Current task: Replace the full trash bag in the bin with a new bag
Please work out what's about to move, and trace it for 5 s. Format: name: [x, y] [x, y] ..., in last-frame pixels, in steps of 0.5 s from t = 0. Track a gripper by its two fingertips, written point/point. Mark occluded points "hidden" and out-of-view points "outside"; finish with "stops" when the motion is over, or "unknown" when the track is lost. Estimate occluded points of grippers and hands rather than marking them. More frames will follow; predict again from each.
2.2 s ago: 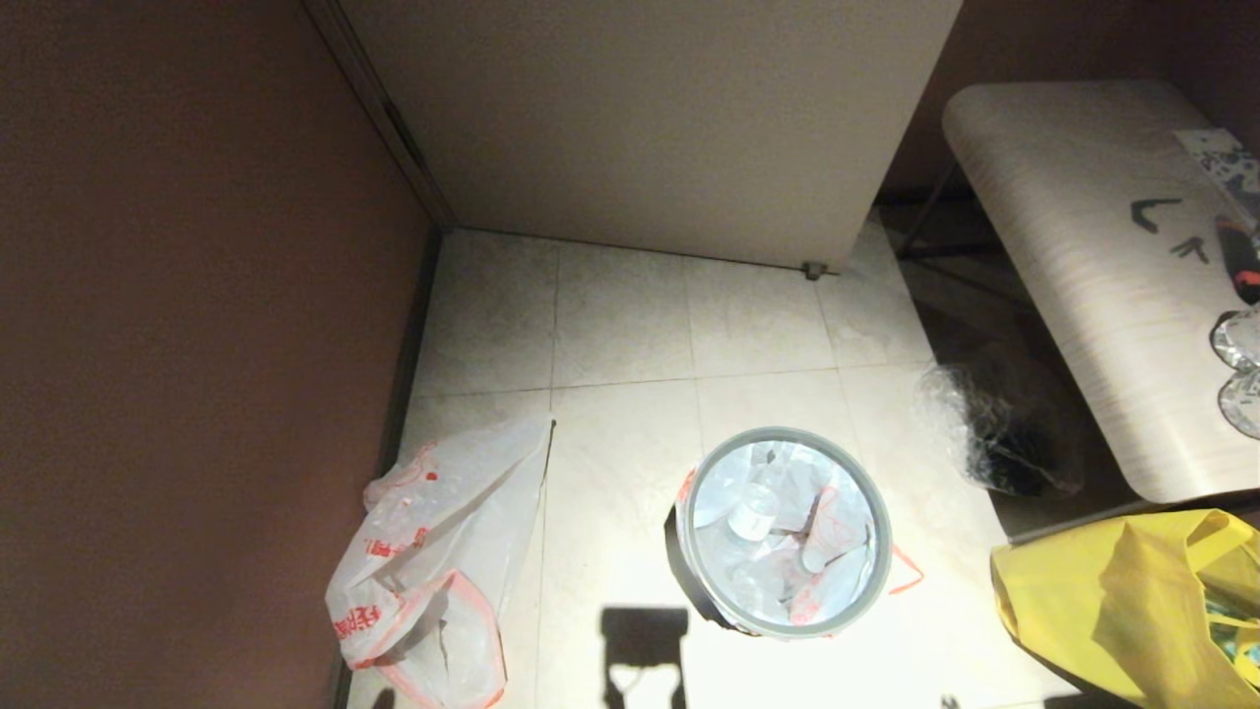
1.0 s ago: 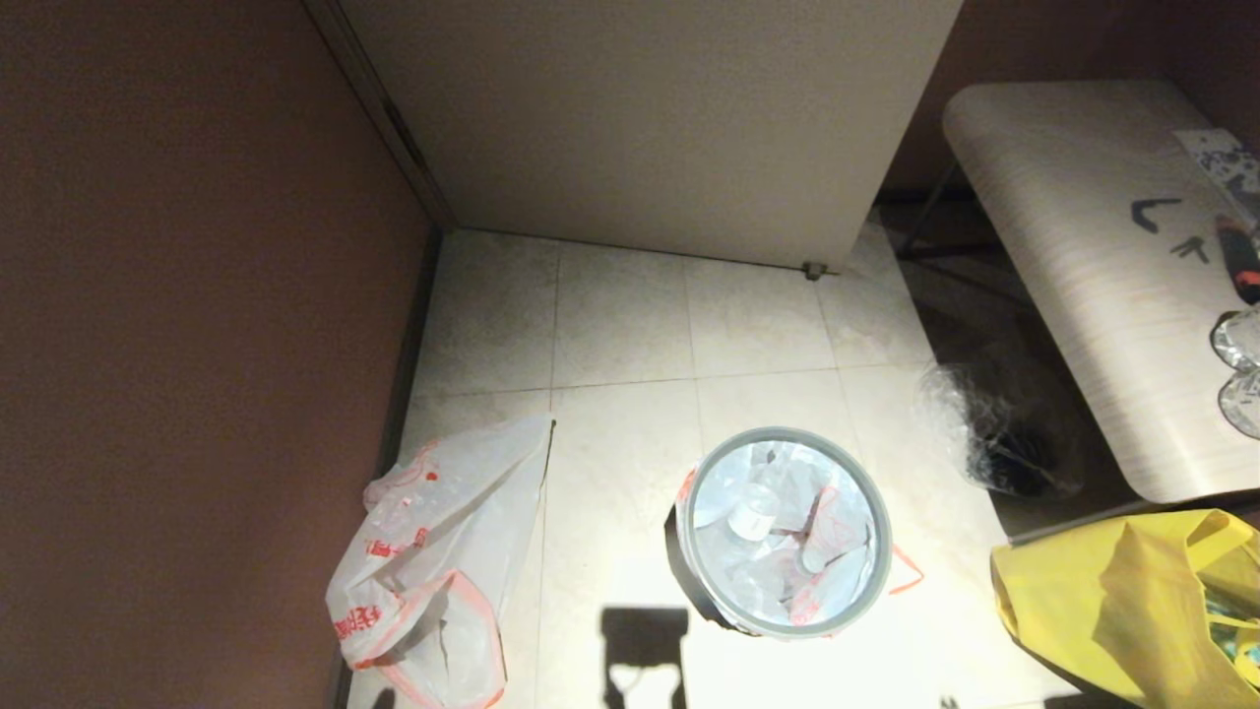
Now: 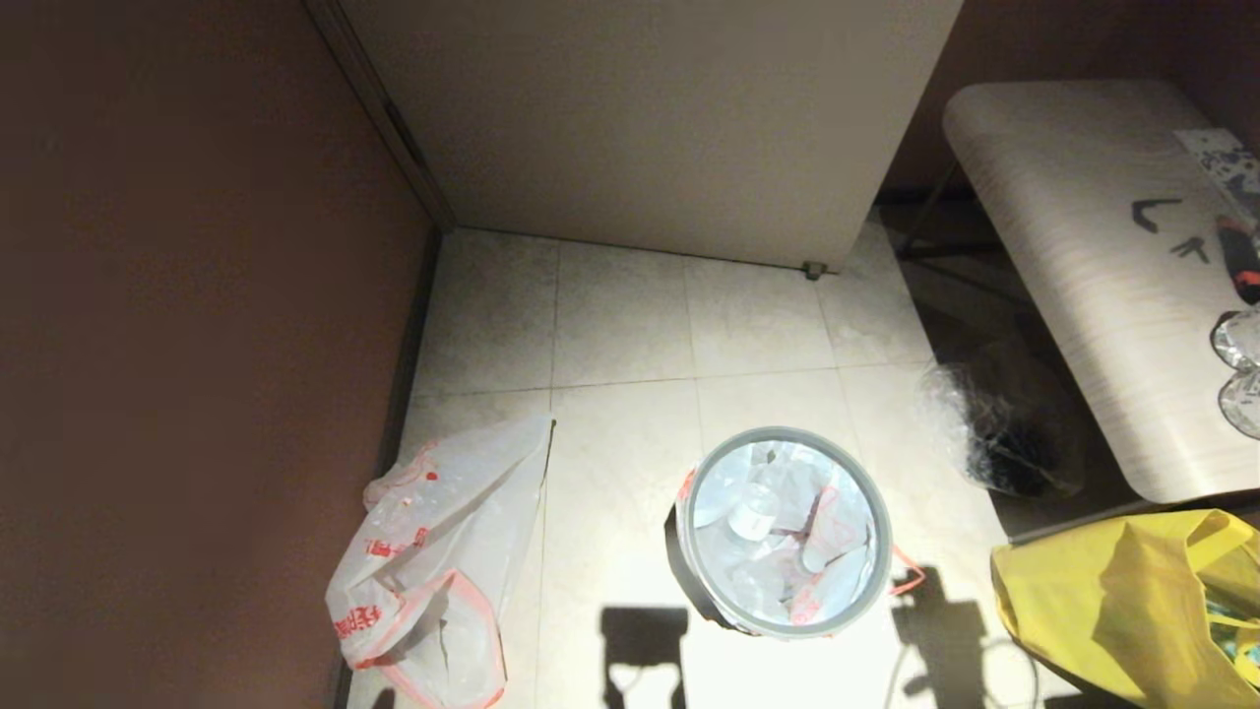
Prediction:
robot's right gripper: outside [1093, 383]/[1095, 383] [956, 432]/[958, 432] [896, 474]/[920, 477] [870, 498]/[928, 506] [870, 520]/[917, 523] [897, 514]/[899, 514] [889, 525]/[892, 525] [863, 536]/[866, 536] [846, 540]/[889, 537] [848, 524]/[891, 522]

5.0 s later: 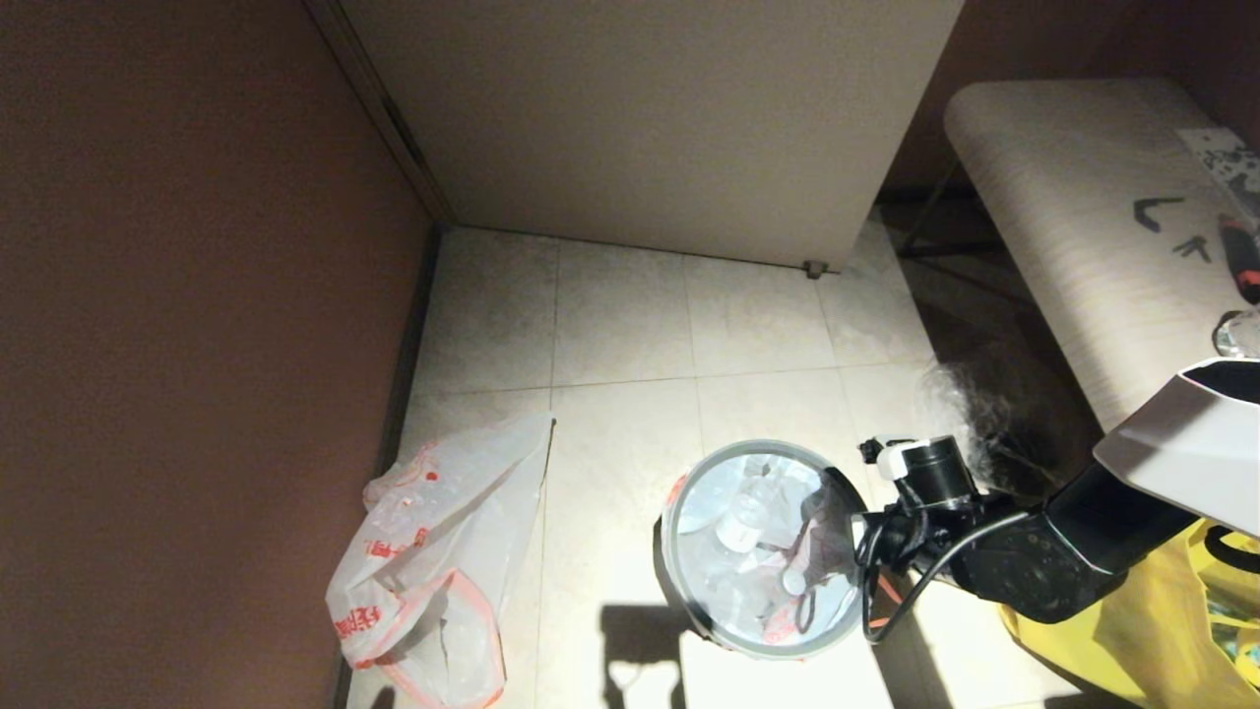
gray bin ring: [766, 547] [766, 547] [766, 547] [766, 547] [766, 547] [766, 547] [766, 547] [774, 543] [782, 538] [791, 534] [808, 530]
robot's right gripper: [848, 524]/[891, 522] [869, 525]/[871, 525] [876, 521]/[877, 521] [891, 514]/[892, 514] [896, 516]/[913, 515] [847, 519]/[904, 516] [857, 526]/[891, 524] [875, 526]/[878, 526] [882, 518]/[885, 517] [903, 501]/[906, 501] [914, 498]/[917, 498]

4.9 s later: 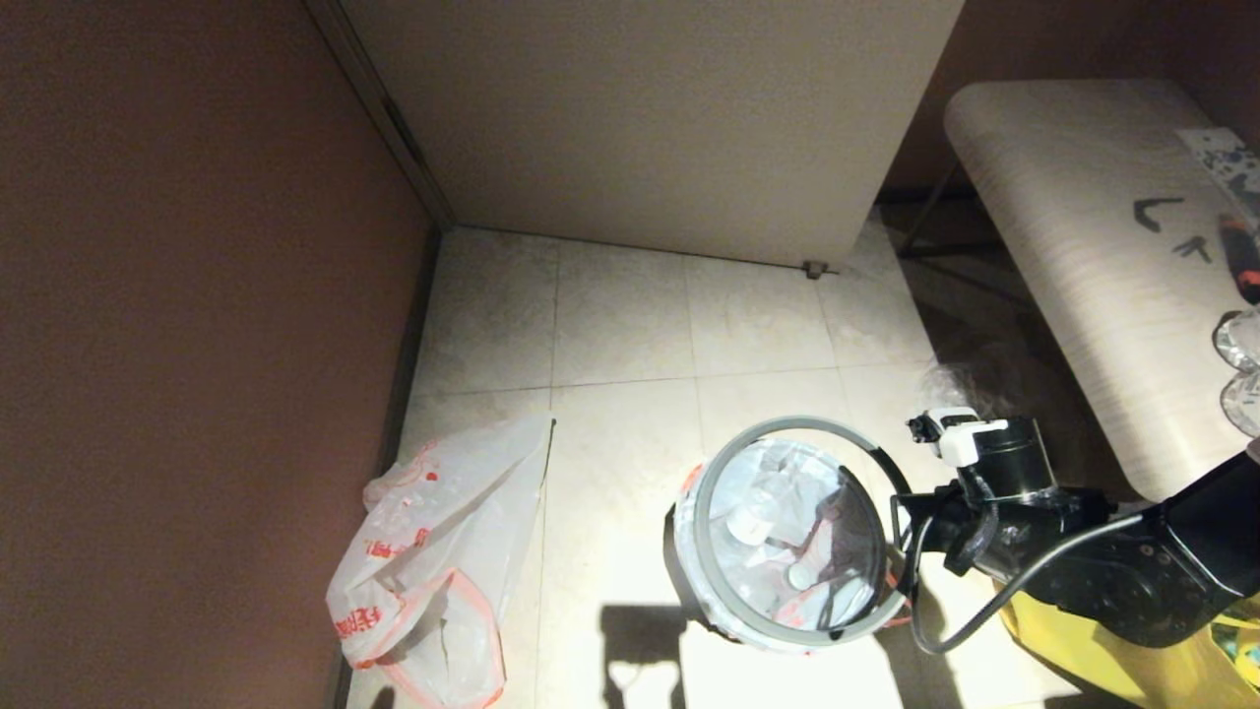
gray bin ring: [805, 532] [829, 521] [892, 503] [966, 511] [1028, 549] [1035, 583] [988, 612] [938, 630] [902, 643] [882, 665] [870, 676]
robot's right gripper: [912, 500]/[915, 500] [943, 488]/[946, 488] [1009, 478]/[1013, 478] [1101, 489]/[1104, 490] [1159, 530]/[1162, 531] [1159, 565]/[1162, 565] [1092, 591]/[1094, 591] [1021, 613]/[1023, 613] [977, 595]/[978, 595] [959, 582]/[960, 582] [954, 607]/[989, 599]

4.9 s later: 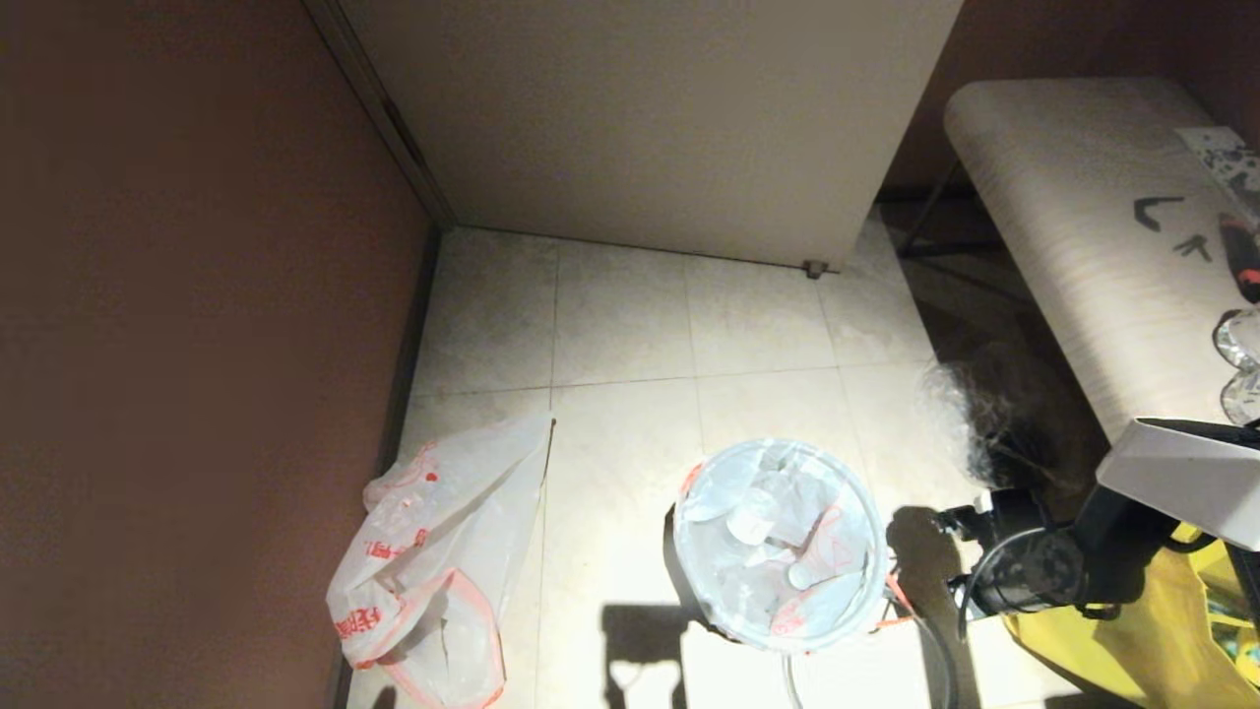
robot's right gripper: [952, 602]/[981, 594] [979, 597]/[980, 597] [989, 613]/[991, 613] [944, 617]/[995, 622] [900, 598]/[970, 603] [900, 608]/[974, 609] [926, 611]/[933, 611] [930, 608]/[932, 608] [926, 585]/[928, 585] [895, 570]/[896, 570] [849, 551]/[850, 551]

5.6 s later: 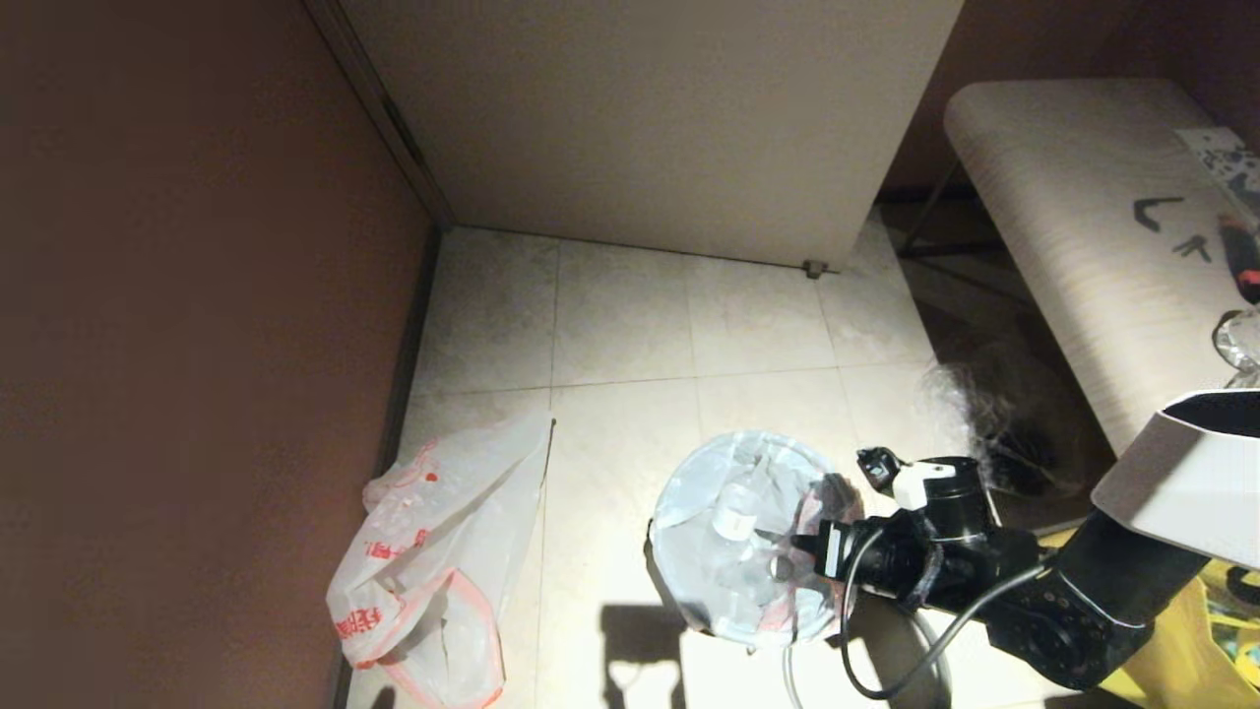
robot's right gripper: [796, 540]/[797, 541] [789, 560]/[790, 560] [772, 552]/[773, 552] [791, 551]/[792, 551] [803, 543]/[804, 543] [816, 549]/[818, 549] [833, 553]/[834, 553] [842, 562]/[844, 562] stops

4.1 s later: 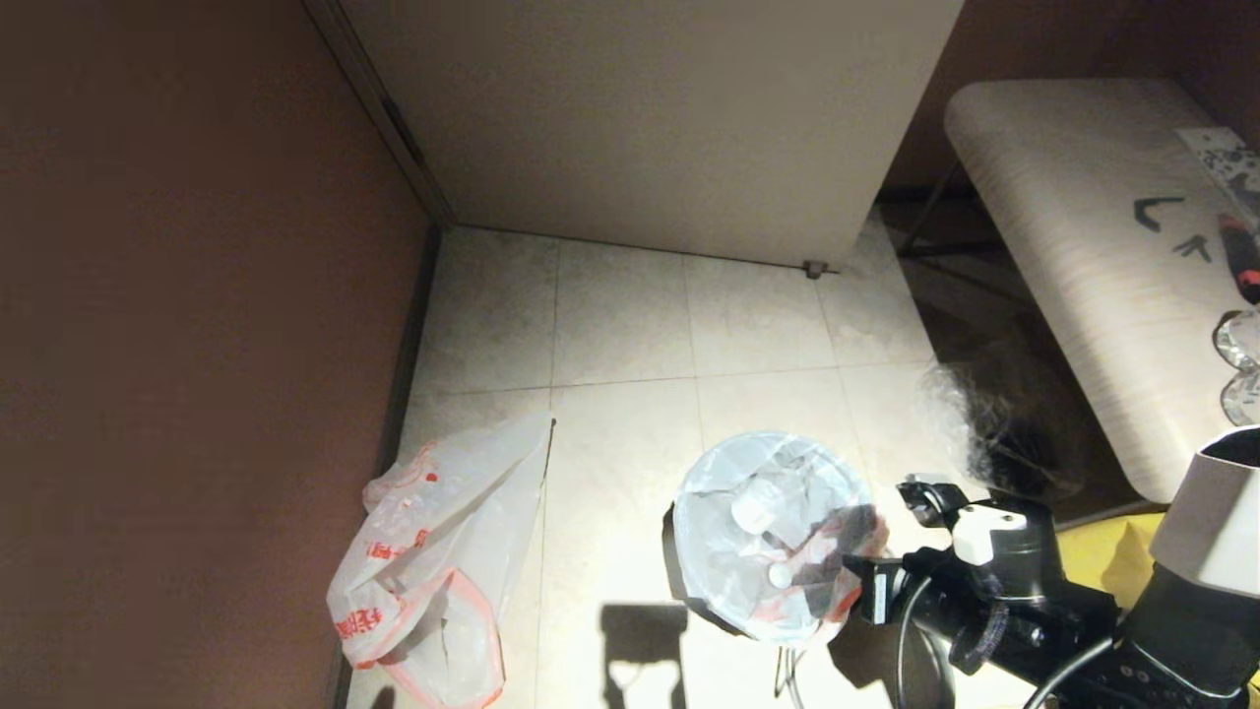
robot's left gripper: outside outside outside outside outside outside [156, 492]/[158, 493] [512, 439]/[513, 439] [622, 448]/[655, 460] [644, 484]/[695, 504] [670, 507]/[695, 518]
robot's right gripper: [849, 559]/[851, 559] [851, 562]/[852, 562] [852, 563]/[853, 563] [862, 568]/[864, 568] [866, 565]/[867, 565] [879, 570]/[881, 570] [877, 572]/[878, 572] [882, 577]/[883, 577] [881, 589]/[883, 589] [876, 602]/[877, 602] [876, 603]/[877, 603]

